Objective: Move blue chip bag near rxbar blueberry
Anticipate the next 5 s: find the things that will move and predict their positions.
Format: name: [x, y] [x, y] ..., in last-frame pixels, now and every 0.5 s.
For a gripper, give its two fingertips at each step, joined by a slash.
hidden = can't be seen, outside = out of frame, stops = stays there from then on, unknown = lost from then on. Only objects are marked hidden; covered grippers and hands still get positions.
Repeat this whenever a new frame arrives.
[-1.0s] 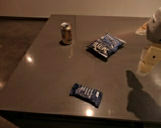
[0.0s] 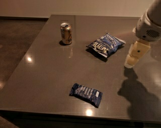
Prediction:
blue chip bag: [106, 45] [106, 45] [106, 45] [106, 45] [106, 45] [107, 44] [108, 42] [109, 43] [107, 44] [106, 46] [105, 52]
robot gripper: [128, 66]/[133, 31] [114, 59]/[125, 30] [104, 56]/[117, 30] [100, 55]/[113, 32] [99, 54]/[112, 34] [100, 54]/[111, 37] [105, 52]/[110, 41] [108, 49]/[110, 44] [108, 47]/[109, 45] [108, 50]/[109, 47] [110, 55]/[111, 52]

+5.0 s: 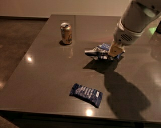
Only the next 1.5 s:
blue chip bag: [105, 52] [103, 57] [102, 62] [102, 64]
robot gripper: [110, 55]/[111, 52] [109, 61]/[110, 58] [109, 66]/[110, 63] [110, 69]/[111, 65]

